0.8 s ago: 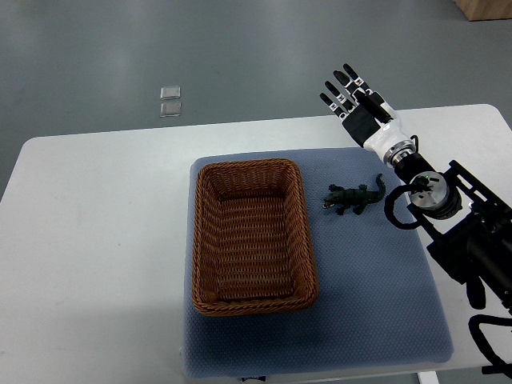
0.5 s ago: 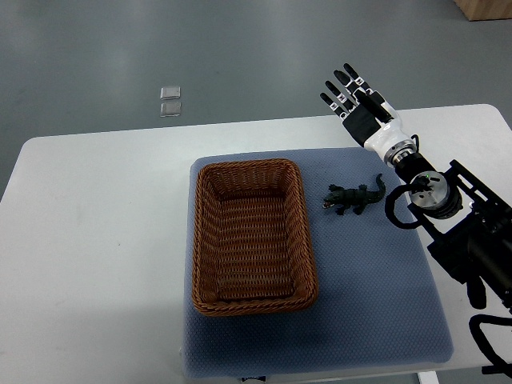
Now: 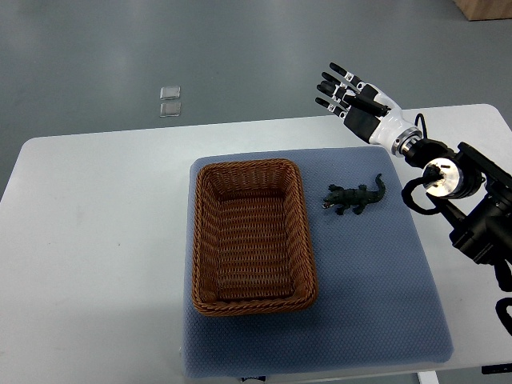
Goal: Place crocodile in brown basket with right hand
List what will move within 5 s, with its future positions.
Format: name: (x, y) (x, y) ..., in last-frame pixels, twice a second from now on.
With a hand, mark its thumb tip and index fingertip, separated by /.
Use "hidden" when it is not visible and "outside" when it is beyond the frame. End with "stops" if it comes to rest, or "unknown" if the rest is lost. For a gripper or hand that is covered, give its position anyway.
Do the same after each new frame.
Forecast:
dark green toy crocodile: (354, 196) (354, 196) (354, 196) (354, 196) (354, 196) (354, 196) (354, 197) (352, 177) (349, 154) (344, 131) (259, 175)
five-fingered robot hand: (346, 98)/(331, 65) (339, 150)/(315, 107) (347, 167)/(320, 129) (355, 185)/(325, 151) (363, 202)/(330, 170) (367, 214)/(338, 178) (361, 211)/(339, 187) (358, 190)/(337, 169) (356, 165)/(335, 144) (352, 141)/(330, 120) (270, 185)/(245, 164)

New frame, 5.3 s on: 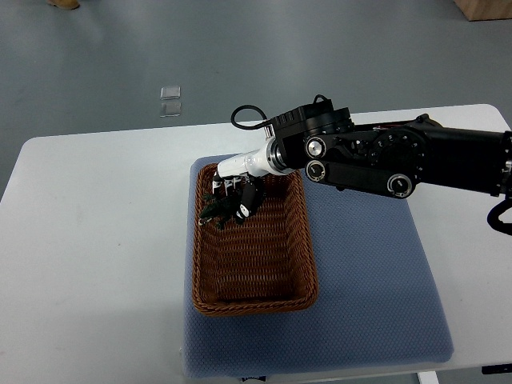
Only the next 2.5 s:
dark green toy crocodile: (230, 206) (234, 222) (237, 226) stops
five-fingered robot hand: (240, 216)/(215, 194) (242, 232)/(219, 210) (255, 184)/(230, 147) (282, 142)/(258, 99) (330, 109)/(312, 73) (369, 83)/(356, 53)

